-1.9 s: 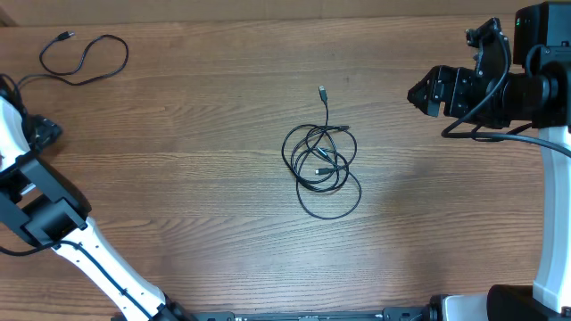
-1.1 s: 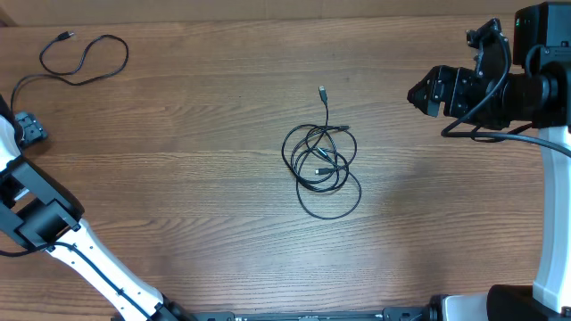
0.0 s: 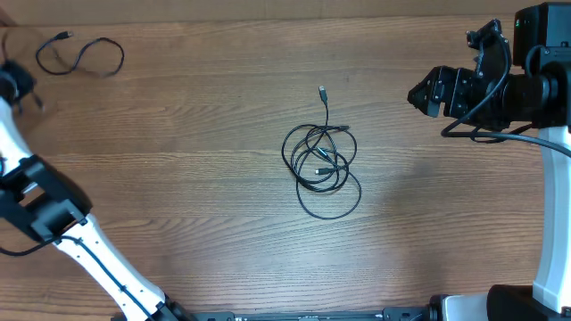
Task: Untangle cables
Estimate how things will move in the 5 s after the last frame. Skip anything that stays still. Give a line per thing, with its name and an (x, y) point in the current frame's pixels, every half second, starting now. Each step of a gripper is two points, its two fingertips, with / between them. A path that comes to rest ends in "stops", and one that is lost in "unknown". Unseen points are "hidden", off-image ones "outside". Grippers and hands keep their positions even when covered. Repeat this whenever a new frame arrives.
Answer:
black cable 1: (64, 60) (76, 61) stops
robot's left gripper: (27, 73)/(27, 73) (64, 57)/(77, 38) (66, 63)/(85, 32) (82, 95)/(104, 65) (119, 74)/(156, 50) (192, 90)/(237, 80) (201, 95)/(245, 89) stops
robot's right gripper: (412, 100)/(452, 109) (412, 104)/(452, 113) (412, 104)/(452, 114) (411, 104)/(453, 114) (407, 103)/(453, 114) (373, 134)/(409, 144) (328, 165)/(365, 159) (333, 173)/(359, 169) (335, 172)/(361, 168) (337, 178)/(361, 174) (341, 178)/(355, 176)

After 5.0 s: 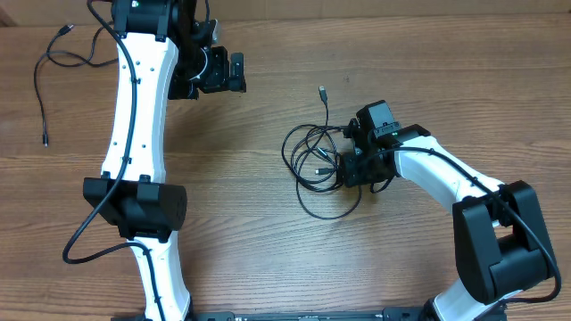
black cable 2: (324, 169) (317, 165) (319, 154) (320, 129) (342, 164) (357, 194) (357, 194) (357, 194) (357, 194) (357, 194) (353, 187)
black cable 3: (319, 158) (317, 157) (316, 157) (311, 155) (313, 164) (316, 170) stops
robot's right gripper: (341, 178)/(355, 176) (345, 181)/(345, 181) (333, 146)/(333, 146) (332, 85)/(332, 85) (355, 37)/(355, 37) (384, 30)/(388, 30) (417, 123)/(458, 136) (384, 175)/(423, 184) (386, 191)/(425, 202) (398, 209)/(430, 225) (403, 214)/(412, 219)

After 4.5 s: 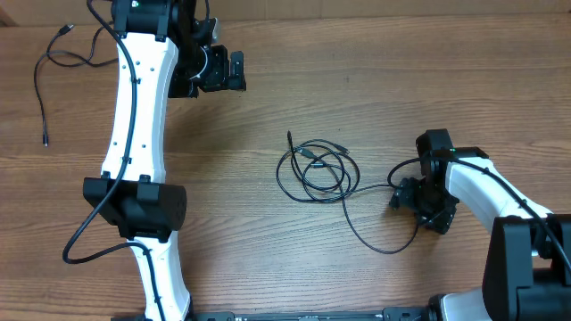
black cable 2: (357, 194) (353, 187) (350, 179) (348, 176) (348, 180) (348, 180) (349, 178) (353, 170) (352, 175) stops
robot's right gripper: (398, 209)/(430, 225) (403, 214)/(412, 219) (401, 208)/(401, 208) (391, 171)/(419, 184) (390, 198)/(413, 209) (396, 204)/(405, 210) (403, 208)/(403, 208) (414, 147)/(414, 147) (426, 117)/(448, 125) (385, 136)/(422, 152) (370, 136)/(394, 156)

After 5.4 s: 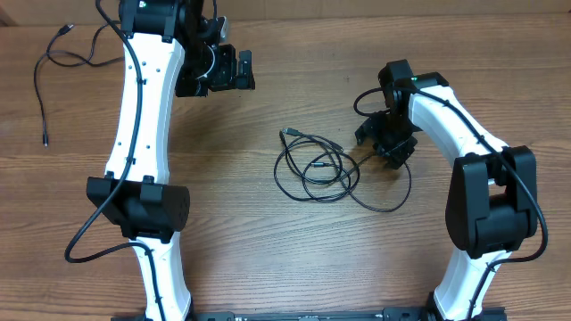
black cable 2: (352, 175) (352, 175) (358, 167) (359, 129) (381, 86) (398, 75) (392, 84) (384, 95) (383, 101) (383, 100) (375, 97)
black cable 3: (313, 169) (313, 169) (313, 169) (323, 152) (346, 138) (364, 157) (356, 187) (364, 189) stops
robot's left gripper: (209, 92)/(253, 86) (209, 92)/(253, 86) (209, 91)/(253, 85) (209, 92)/(253, 85) (209, 91)/(253, 85) (209, 92)/(253, 86) (209, 95)/(253, 89) (240, 96)/(278, 85) (301, 102)/(330, 110) (334, 77)/(354, 96) (368, 76)/(378, 96)
robot's right gripper: (364, 146)/(387, 165) (365, 156)/(381, 170) (379, 153)/(379, 153) (394, 82)/(394, 82) outside outside outside (401, 23)/(401, 23) (386, 29)/(386, 29) (377, 41)/(377, 41) (366, 38)/(366, 38)

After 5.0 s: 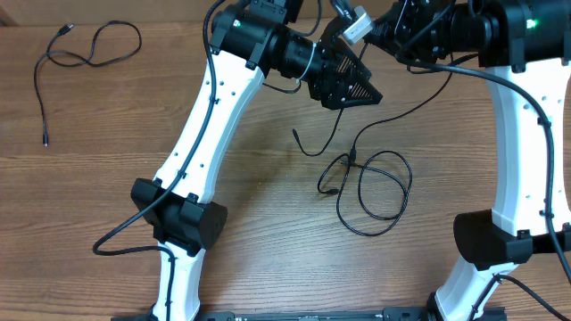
black cable 2: (375, 97) (375, 95) (363, 86) (317, 74) (234, 64) (184, 75) (165, 85) (150, 80) (128, 96) (112, 111) (79, 121)
robot's left gripper: (368, 76)/(378, 96) (367, 81)/(369, 84) (359, 71)/(359, 71) (307, 54)/(307, 54) (201, 28)/(201, 28) (143, 45)/(143, 45) (149, 43)/(150, 43) (138, 43)/(139, 42) (94, 77)/(94, 76) (58, 98)/(59, 98) (12, 124)/(13, 124)
robot's right gripper: (366, 38)/(366, 38) (367, 37)/(367, 37) (368, 28)/(404, 52) (393, 19)/(431, 50) (411, 30)/(450, 61) stops

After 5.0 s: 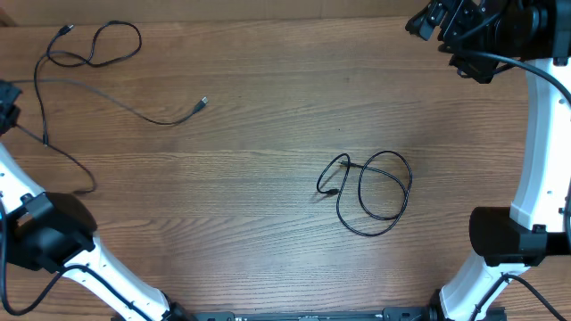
black cable 2: (79, 121) (95, 141) (95, 141) (95, 141) (95, 141) (95, 141) (99, 140) (110, 139) (117, 136) (120, 131) (124, 127)
robot's left gripper: (12, 124)/(13, 124) (31, 149)/(32, 149) (41, 180)/(64, 142) (40, 180)/(68, 140) (73, 200)/(100, 166) (115, 187)/(146, 172) (123, 192)/(141, 184) (141, 182)/(141, 182) (149, 104)/(149, 104) (140, 122)/(152, 102) (131, 162)/(157, 140)

